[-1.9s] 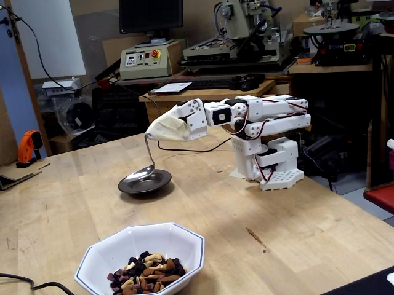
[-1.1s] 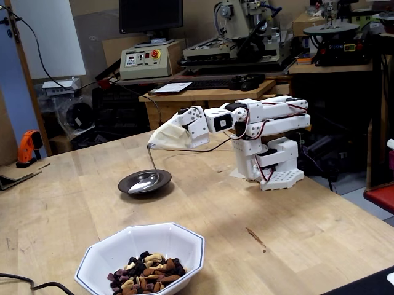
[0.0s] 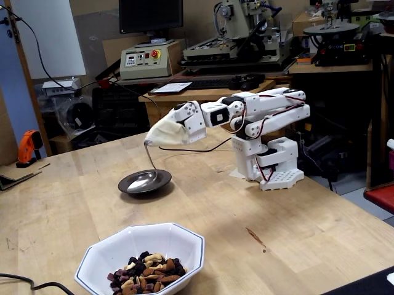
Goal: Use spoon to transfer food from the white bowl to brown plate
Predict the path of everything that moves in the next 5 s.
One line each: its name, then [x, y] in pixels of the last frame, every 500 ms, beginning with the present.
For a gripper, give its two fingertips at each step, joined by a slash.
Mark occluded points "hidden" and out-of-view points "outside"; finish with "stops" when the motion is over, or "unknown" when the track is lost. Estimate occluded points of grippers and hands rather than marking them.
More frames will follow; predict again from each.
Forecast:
bent metal spoon: [145, 176] [134, 170] [130, 173] [121, 162] [117, 168] [135, 181] [143, 189] [159, 212] [164, 214] [164, 221] [155, 225]
white taped gripper: [146, 140]/[147, 145] [138, 135]/[139, 140] [136, 140]/[137, 145] [129, 129]/[130, 134] [123, 135]/[124, 140] [142, 144]/[143, 149] [150, 149]/[151, 155] [163, 172]/[164, 178] [167, 175]/[169, 179] [166, 181]/[168, 186] [157, 184]/[159, 189]

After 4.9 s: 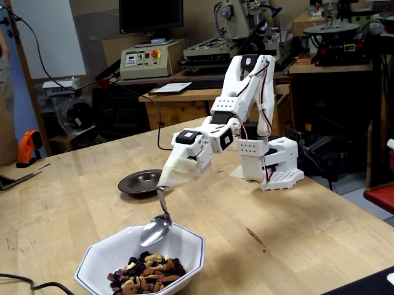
bent metal spoon: [158, 225] [143, 223] [137, 226] [130, 230] [130, 233] [133, 239] [134, 249] [134, 249] [139, 250] [150, 252] [162, 256]
pale cashew nut: [153, 258] [153, 258] [153, 258] [153, 258] [153, 258] [153, 258] [153, 258] [153, 258] [153, 260] [157, 264] [163, 265]
dark raisin: [139, 268] [139, 268] [139, 268] [139, 268] [139, 268] [139, 268] [139, 268] [139, 268] [142, 268] [148, 269] [154, 270]
small dark raisin: [141, 263] [141, 263] [141, 263] [141, 263] [141, 263] [141, 263] [141, 263] [141, 263] [142, 263] [148, 265] [156, 269]
white taped gripper: [160, 185]/[161, 190] [147, 181]/[148, 187] [144, 189]/[146, 194] [141, 197]/[145, 202] [143, 203]/[147, 207] [148, 209]/[152, 213] [152, 222]/[156, 226] [150, 221]/[155, 225] [156, 222]/[161, 226] [169, 224]/[174, 228] [178, 225]/[182, 229]

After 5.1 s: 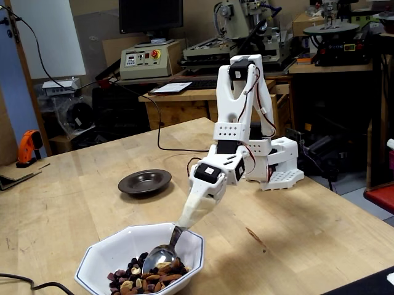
bent metal spoon: [162, 256] [168, 254] [153, 249] [141, 242] [138, 233] [109, 218] [91, 206] [83, 194] [81, 182] [85, 168] [95, 162]
pale cashew nut: [163, 265] [170, 265] [155, 258] [142, 251] [139, 242] [106, 226] [89, 212] [82, 199] [80, 186] [85, 172] [94, 166]
dark raisin: [154, 270] [158, 270] [142, 266] [129, 259] [125, 250] [93, 232] [76, 218] [69, 204] [67, 190] [73, 175] [83, 168]
small dark raisin: [156, 269] [162, 268] [146, 262] [134, 254] [130, 245] [98, 228] [81, 214] [74, 201] [72, 188] [77, 173] [88, 167]
white taped gripper: [177, 224]/[182, 228] [177, 216]/[180, 221] [160, 206]/[162, 212] [147, 199]/[149, 205] [144, 190]/[146, 195] [115, 178]/[117, 184] [98, 169]/[99, 174] [90, 160]/[91, 165] [87, 151]/[88, 156] [90, 140]/[92, 145] [99, 135]/[101, 140]

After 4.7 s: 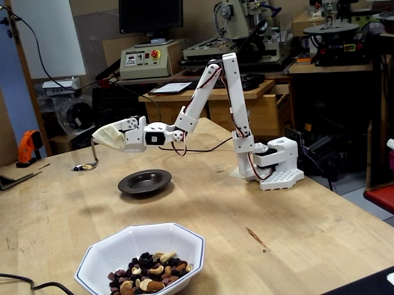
bent metal spoon: [88, 162] [99, 161] [111, 161] [122, 158] [131, 152] [129, 146] [129, 146] [130, 149] [135, 159] [135, 158] [136, 155]
pale cashew nut: [87, 167] [99, 166] [110, 165] [121, 161] [130, 155] [128, 150] [128, 150] [129, 153] [134, 163] [134, 162] [136, 159]
dark raisin: [76, 169] [88, 168] [100, 166] [112, 163] [120, 157] [119, 151] [119, 151] [120, 154] [125, 164] [126, 163] [128, 160]
small dark raisin: [81, 167] [92, 166] [104, 165] [116, 162] [124, 156] [122, 151] [122, 151] [124, 153] [129, 162] [129, 161] [131, 159]
white taped gripper: [93, 136]/[94, 141] [104, 135]/[105, 140] [115, 134]/[116, 139] [126, 132]/[127, 137] [136, 127]/[137, 132] [135, 122]/[136, 127] [135, 122]/[136, 127] [135, 125]/[136, 129] [137, 133]/[138, 138] stops

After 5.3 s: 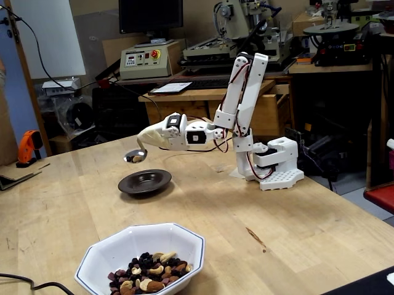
bent metal spoon: [137, 154] [138, 155] [140, 156] [141, 157] [140, 152] [136, 156] [136, 165] [128, 164] [121, 168] [118, 182] [118, 189]
pale cashew nut: [137, 159] [139, 160] [141, 161] [142, 162] [140, 170] [140, 187] stops
dark raisin: [129, 159] [130, 164] [132, 170] [133, 173] stops
small dark raisin: [132, 159] [139, 169] [146, 179] [150, 185] stops
white taped gripper: [137, 136]/[139, 140] [138, 138]/[139, 142] [139, 141]/[140, 145] [140, 143]/[141, 146] [139, 142]/[140, 145] [137, 145]/[138, 148] [137, 147]/[138, 151] [131, 141]/[132, 146] [126, 141]/[127, 146] [124, 152]/[125, 157] [125, 157]/[126, 162]

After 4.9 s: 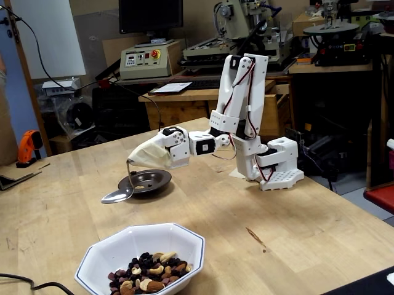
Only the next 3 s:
bent metal spoon: [121, 191] [106, 183] [103, 170] [122, 165] [139, 157] [143, 165] [143, 165]
white taped gripper: [128, 159]/[129, 163] [114, 151]/[115, 156] [112, 137]/[113, 142] [129, 132]/[131, 137] [144, 123]/[145, 128] [147, 129]/[148, 134] [147, 129]/[148, 134]

